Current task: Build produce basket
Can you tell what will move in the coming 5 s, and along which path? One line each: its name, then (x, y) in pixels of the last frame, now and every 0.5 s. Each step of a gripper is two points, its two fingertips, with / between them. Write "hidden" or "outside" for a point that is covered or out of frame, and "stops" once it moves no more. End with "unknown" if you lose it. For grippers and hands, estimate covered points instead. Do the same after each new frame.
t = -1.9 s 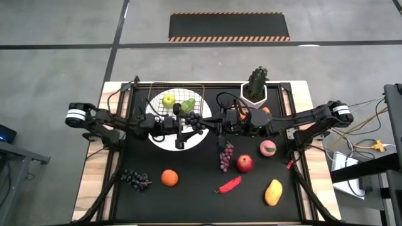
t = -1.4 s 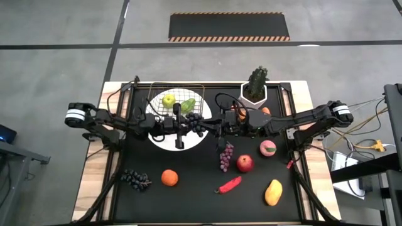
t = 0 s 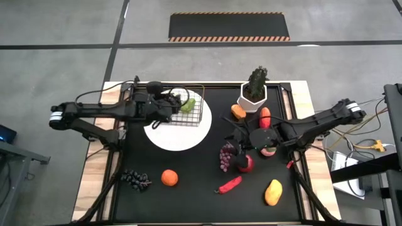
dark grape bunch: (171, 102) (168, 105) (169, 109) (170, 110) stops
left gripper: (176, 100)/(176, 105) (171, 104)/(172, 109) (171, 107)/(171, 112) (171, 108)/(171, 114) (173, 105)/(173, 118) (180, 110)/(178, 129) (185, 128)/(177, 148) (181, 124)/(179, 139) (177, 121)/(181, 130) stops
right gripper: (225, 139)/(220, 154) (223, 142)/(220, 158) (223, 142)/(220, 158) (222, 142)/(220, 158) (222, 142)/(220, 157) (224, 140)/(221, 155) (227, 132)/(227, 143) (230, 126)/(235, 126) (233, 121)/(244, 110) (232, 118)/(244, 109) (231, 116)/(243, 108)

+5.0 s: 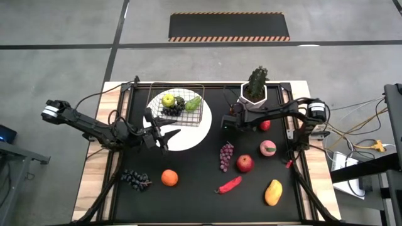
small orange mango: (237, 111) (234, 109) (233, 109) (224, 122) (214, 159) (212, 148) (211, 148) (205, 131) (192, 110) (191, 107) (192, 112)
left gripper: (177, 121)/(181, 130) (177, 121)/(181, 130) (177, 121)/(181, 130) (180, 128)/(182, 137) (187, 139)/(184, 154) (203, 139)/(200, 158) (210, 141)/(207, 155) (204, 124)/(206, 136) (190, 106)/(195, 115) (189, 104)/(194, 111) (191, 109)/(195, 117)
right gripper: (231, 116)/(243, 108) (231, 114)/(240, 107) (229, 114)/(239, 107) (224, 127)/(231, 119) (219, 164)/(220, 154) (216, 154)/(217, 144) (215, 154)/(217, 144) (227, 152)/(227, 136) (232, 149)/(233, 133) stops

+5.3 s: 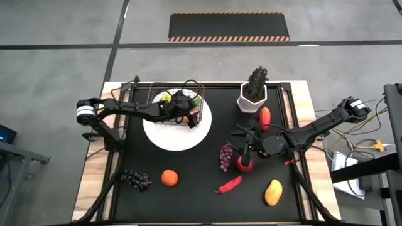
red apple: (245, 163) (245, 163) (245, 163) (245, 163) (246, 164) (240, 157) (223, 140) (206, 122) (195, 111) (194, 109) (193, 107)
left gripper: (190, 110)/(194, 119) (193, 102)/(200, 114) (198, 116)/(201, 131) (200, 125)/(202, 141) (200, 125)/(202, 141) (195, 124)/(197, 140) (182, 121)/(185, 137) (170, 118)/(172, 135) (162, 117)/(165, 133) (160, 116)/(163, 132) (159, 116)/(161, 132)
right gripper: (229, 148)/(231, 134) (231, 158)/(229, 147) (239, 167)/(236, 152) (244, 172)/(241, 155) (247, 171)/(243, 156) (241, 164)/(238, 151) (223, 147)/(224, 133) (205, 129)/(209, 115) (193, 118)/(199, 104) (191, 115)/(197, 102) (189, 113)/(195, 100)

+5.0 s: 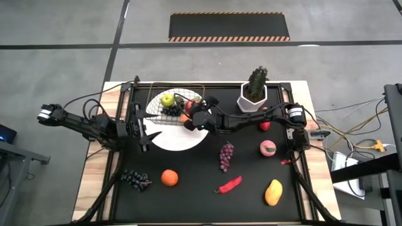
right gripper: (189, 113)/(195, 100) (189, 113)/(195, 100) (188, 115)/(195, 100) (196, 123)/(202, 106) (217, 138)/(219, 121) (230, 141)/(232, 124) (240, 136)/(244, 120) (252, 128)/(262, 116) (256, 122)/(271, 118) stops

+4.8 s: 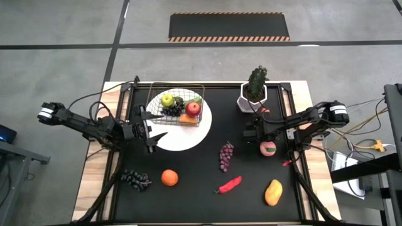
red and yellow mango: (265, 119) (263, 119) (242, 129) (214, 139) (207, 144) (205, 145) (203, 146) (202, 147) (202, 147) (184, 128) (167, 109)
left gripper: (165, 117)/(168, 132) (165, 117)/(168, 132) (166, 117)/(169, 134) (175, 122)/(177, 138) (187, 127)/(188, 143) (197, 132)/(196, 150) (205, 136)/(203, 155) (205, 137)/(204, 152) (205, 138)/(205, 149) (187, 120)/(190, 131) (166, 103)/(171, 113)
right gripper: (259, 120)/(271, 119) (257, 122)/(268, 119) (240, 136)/(248, 127) (215, 146)/(220, 136) (210, 151)/(213, 141) (209, 152)/(211, 141) (208, 153)/(210, 141) (210, 156)/(212, 140) (212, 158)/(214, 139) (216, 156)/(215, 138) (219, 154)/(216, 137)

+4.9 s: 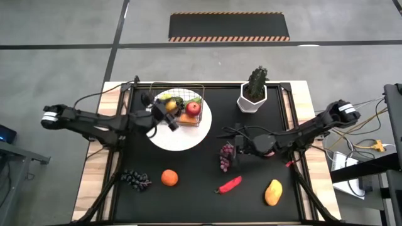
red and yellow mango: (167, 109) hidden hidden hidden (164, 117) stops
left gripper: (170, 102)/(175, 112) (160, 106)/(165, 115) (161, 110)/(166, 120) (163, 112)/(166, 122) (161, 111)/(167, 123) (160, 103)/(167, 117) (178, 123)/(180, 137) (186, 131)/(185, 146) stops
right gripper: (220, 153)/(217, 137) (216, 155)/(216, 138) (215, 154)/(217, 137) (215, 154)/(216, 137) (215, 154)/(216, 137) (215, 154)/(216, 137) (217, 160)/(216, 145) (222, 170)/(218, 156) (228, 183)/(222, 169) (233, 192)/(226, 180) (231, 190)/(229, 183)

